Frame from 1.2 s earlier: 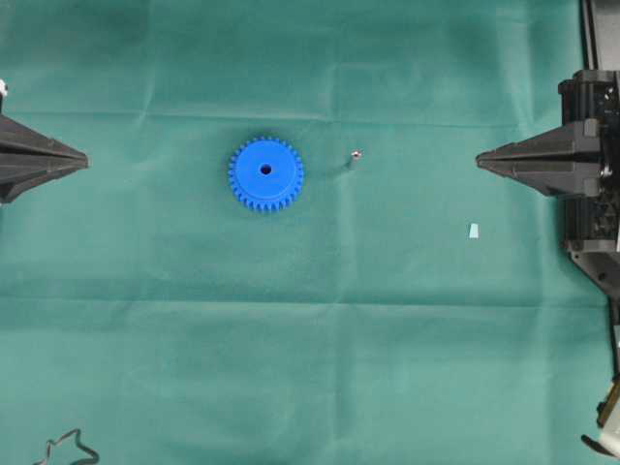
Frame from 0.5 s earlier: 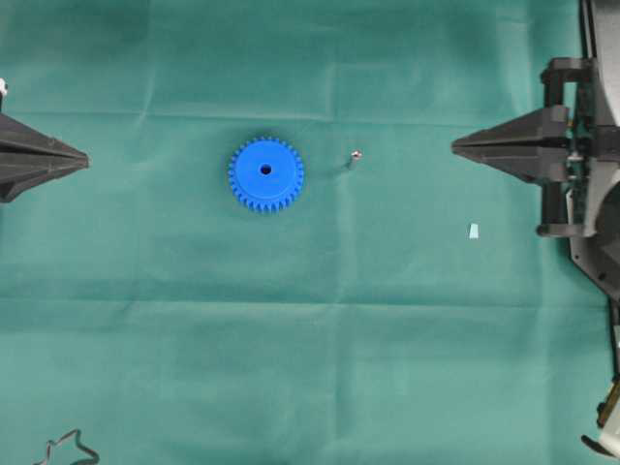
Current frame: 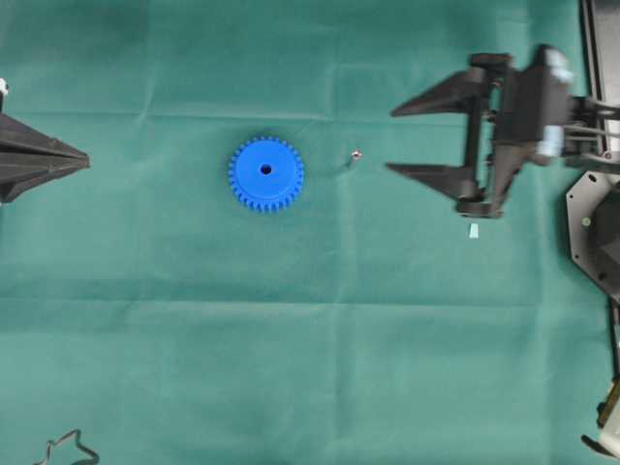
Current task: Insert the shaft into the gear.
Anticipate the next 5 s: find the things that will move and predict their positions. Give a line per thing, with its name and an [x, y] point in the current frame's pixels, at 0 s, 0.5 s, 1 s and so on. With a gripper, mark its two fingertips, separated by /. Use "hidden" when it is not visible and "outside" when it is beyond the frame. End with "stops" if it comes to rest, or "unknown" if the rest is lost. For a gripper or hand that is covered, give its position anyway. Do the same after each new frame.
small metal shaft: [355, 158] [355, 158] [355, 158] [355, 157] [337, 155] [307, 152] [277, 149] [267, 154] [268, 162] stops
robot's right gripper: [387, 175]/[395, 108] [344, 180]/[356, 127] [344, 182]/[357, 133] [353, 165]/[355, 156] [354, 162]/[356, 152] [358, 150]/[361, 140] [288, 160]/[290, 149] [264, 160]/[266, 149] [265, 174]/[267, 164] stops

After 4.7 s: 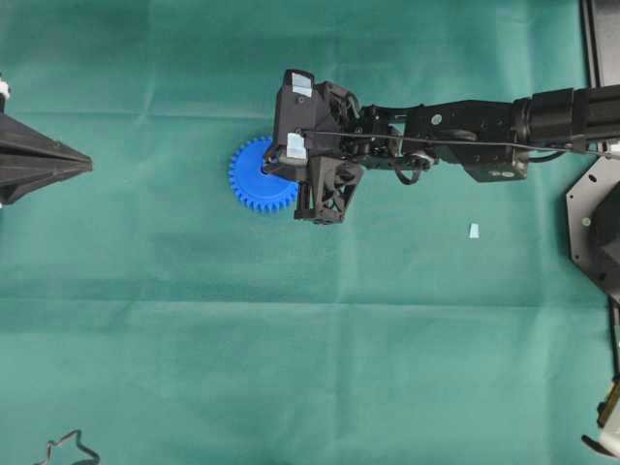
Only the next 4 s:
robot's right gripper: [264, 173]/[266, 163] [262, 172]/[265, 162] [264, 176]/[266, 166] [256, 189]/[265, 147] [252, 185]/[264, 126] [294, 170]/[305, 102] [396, 169]/[404, 97] [416, 172]/[424, 102] [414, 173]/[422, 103]

